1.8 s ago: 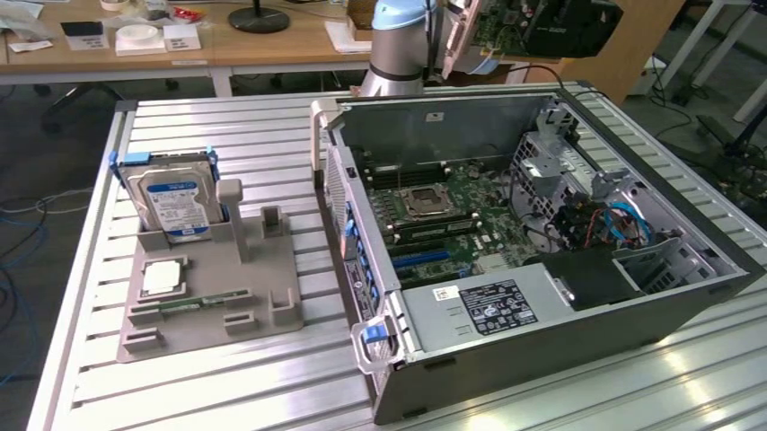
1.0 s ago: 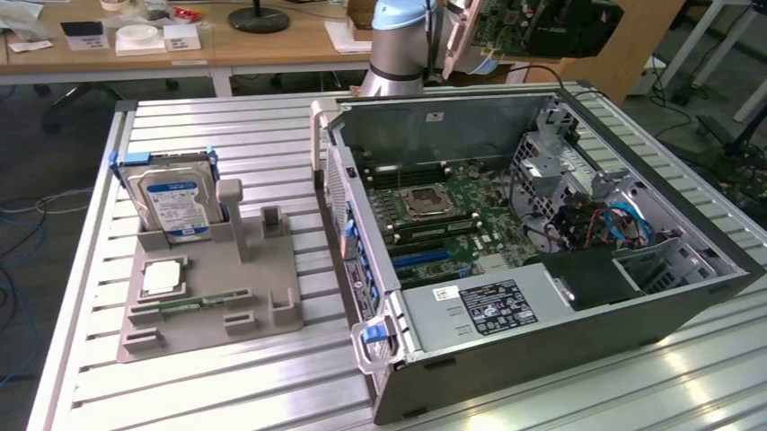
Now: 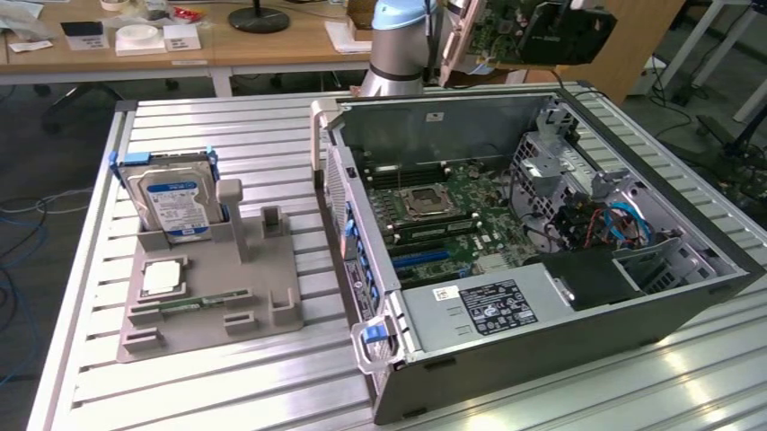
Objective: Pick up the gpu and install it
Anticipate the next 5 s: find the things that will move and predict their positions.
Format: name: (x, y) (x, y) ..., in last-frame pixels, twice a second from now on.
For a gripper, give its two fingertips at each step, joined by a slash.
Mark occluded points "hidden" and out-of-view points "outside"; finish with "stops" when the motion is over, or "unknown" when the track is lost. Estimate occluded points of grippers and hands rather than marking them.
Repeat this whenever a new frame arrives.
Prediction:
graphics card with metal bracket: (526, 29) (528, 29) (527, 33) (524, 40) (521, 47) (518, 54) (515, 61) (512, 68) (509, 76) (507, 81) (505, 84)
gripper: (548, 21)/(558, 30) (548, 22)/(557, 31) (550, 24)/(560, 33) (545, 31)/(554, 41) (540, 41)/(550, 50) (537, 48)/(546, 58) (537, 49)/(546, 58) (533, 58)/(542, 67) (528, 66)/(537, 76) (526, 71)/(535, 81) (525, 74)/(534, 83)

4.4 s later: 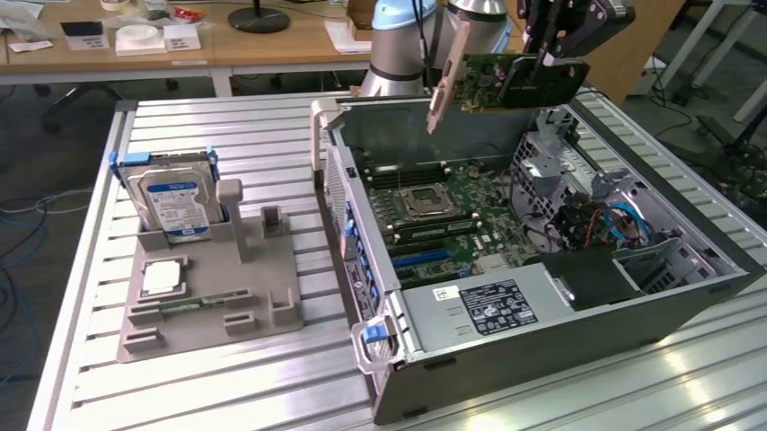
graphics card with metal bracket: (507, 80) (505, 84) (502, 89) (497, 97) (493, 105) (490, 113) (486, 120) (483, 127) (483, 130) stops
gripper: (526, 71)/(535, 81) (526, 72)/(534, 82) (522, 80)/(530, 90) (517, 88)/(525, 98) (513, 96)/(520, 106) (508, 104)/(516, 114) (505, 111)/(512, 121) (502, 118)/(509, 128) (500, 122)/(508, 132) stops

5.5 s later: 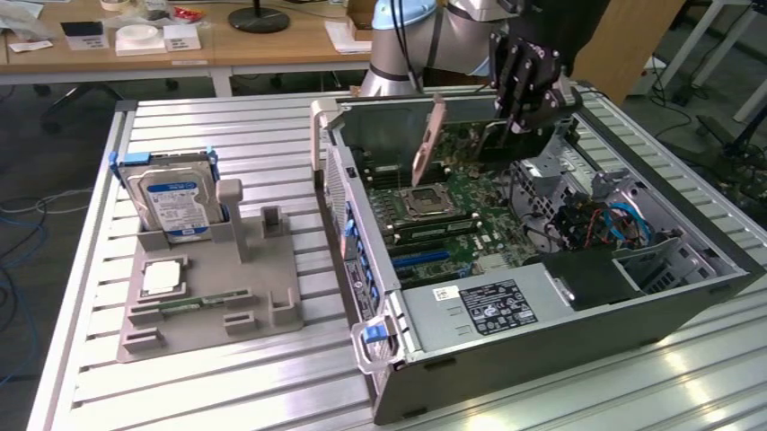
graphics card with metal bracket: (481, 141) (481, 144) (479, 147) (476, 153) (472, 159) (470, 164) (469, 169) (466, 171) (465, 175) (463, 179) (462, 183)
gripper: (499, 132)/(506, 142) (498, 135)/(505, 145) (497, 138)/(504, 147) (493, 143)/(500, 154) (491, 150)/(497, 160) (488, 156)/(495, 166) (487, 159)/(494, 169) (485, 160)/(491, 170) (484, 165)/(490, 175) (484, 168)/(490, 179) (482, 173)/(488, 183)

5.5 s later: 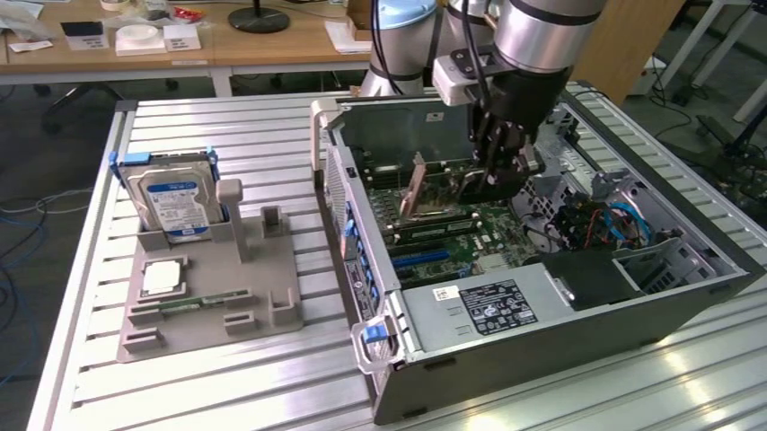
graphics card with metal bracket: (460, 187) (459, 191) (458, 195) (457, 199) (455, 204) (454, 207) (452, 209) (451, 212) (449, 215) stops
gripper: (479, 179)/(485, 189) (477, 183)/(482, 193) (476, 186)/(482, 196) (476, 192)/(481, 202) (474, 197)/(480, 207) (473, 200)/(478, 210) (472, 201)/(477, 211) (470, 206)/(475, 216) (468, 211)/(473, 221) stops

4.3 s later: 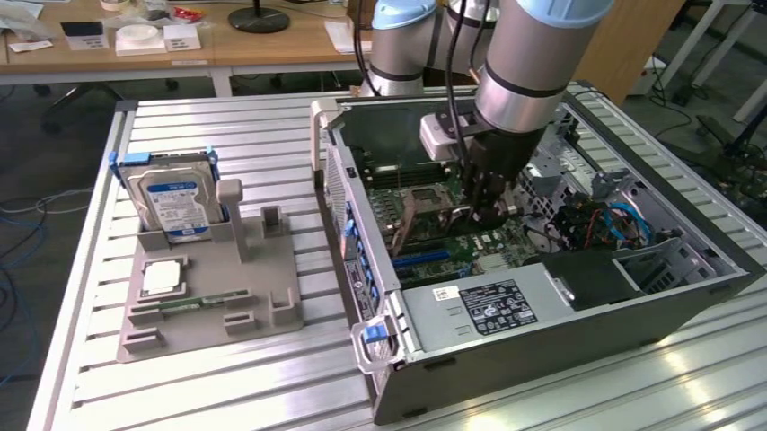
graphics card with metal bracket: (448, 217) (447, 218) (444, 220) (444, 223) (442, 224) (440, 225) (439, 225) (437, 226) stops
gripper: (467, 213)/(472, 223) (466, 213)/(471, 223) (463, 214)/(468, 224) (461, 218)/(466, 228) (459, 219)/(464, 229) (456, 219)/(461, 230) (455, 220)/(460, 230) (453, 221)/(458, 232) stops

